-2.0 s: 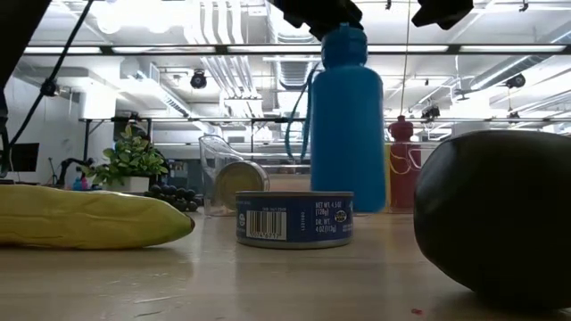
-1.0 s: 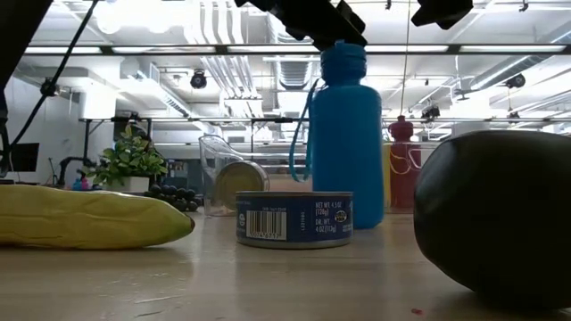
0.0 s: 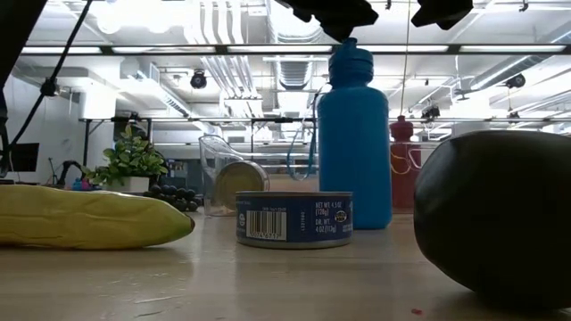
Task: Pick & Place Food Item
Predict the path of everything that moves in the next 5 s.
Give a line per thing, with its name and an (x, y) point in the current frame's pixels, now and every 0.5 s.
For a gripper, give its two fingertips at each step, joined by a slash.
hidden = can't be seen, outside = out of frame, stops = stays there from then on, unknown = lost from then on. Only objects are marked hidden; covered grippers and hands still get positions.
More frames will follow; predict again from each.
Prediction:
robot's left gripper: (371, 14)/(363, 6) outside outside outside stops
robot's right gripper: outside/(416, 23) outside/(417, 23) (398, 5)/(386, 25) (344, 27)/(341, 42) (345, 33)/(341, 48) (348, 46)/(345, 55) (343, 41)/(341, 47) stops

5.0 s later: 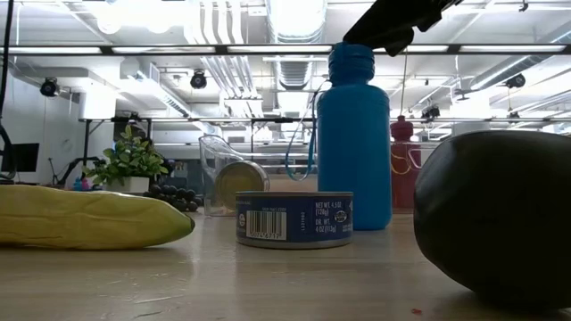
blue water bottle: (353, 140) (352, 139) (352, 128) (355, 71) (390, 52) (418, 78) (428, 124) (430, 140) (433, 157) stops
robot's right gripper: (346, 44)/(343, 50) (345, 45)/(344, 48) (346, 33)/(345, 37) outside outside (416, 22)/(418, 23) (422, 72)/(425, 73) (423, 90)/(426, 90) (425, 102)/(428, 102) (422, 102)/(431, 102) (419, 87)/(431, 89)

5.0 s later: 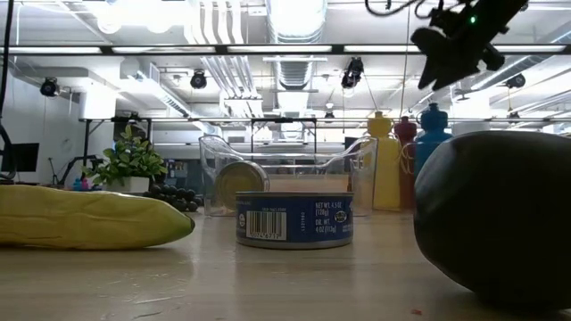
robot's left gripper: outside outside outside (228, 29)/(225, 22) (196, 91)/(200, 88) (185, 110)/(190, 108) (163, 83)/(167, 81) (115, 38)/(112, 31) outside outside outside
robot's right gripper: (419, 87)/(431, 89) (403, 54)/(409, 58) (383, 30)/(384, 32) (372, 21)/(372, 21) (343, 26)/(343, 26) (341, 25)/(341, 25) (341, 25)/(341, 25) (340, 23)/(340, 23) (339, 20)/(339, 20) (344, 12)/(344, 12) outside

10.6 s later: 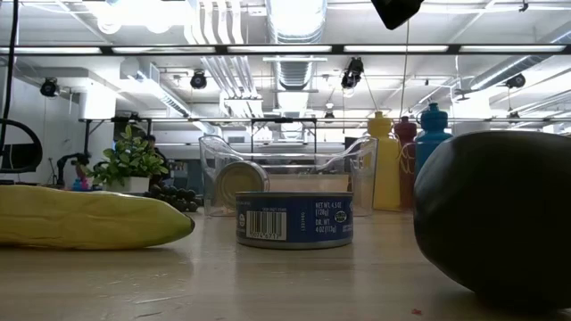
clear bottle with black cap: hidden hidden hidden hidden hidden hidden (114, 21) (197, 29) (269, 40) (293, 61) (317, 83)

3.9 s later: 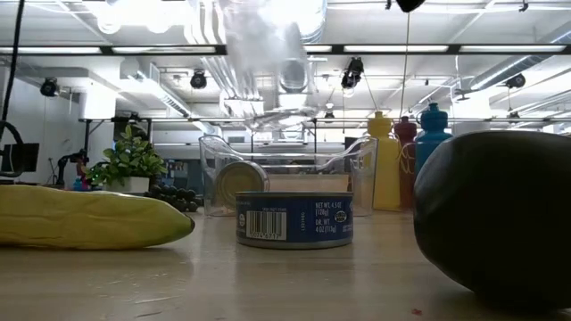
clear bottle with black cap: (264, 36) (288, 57) (313, 78) (330, 96) (319, 100) (308, 104) (293, 122) (288, 126) stops
robot's left gripper: outside outside outside outside outside (292, 1)/outside (295, 2)/outside outside outside outside outside

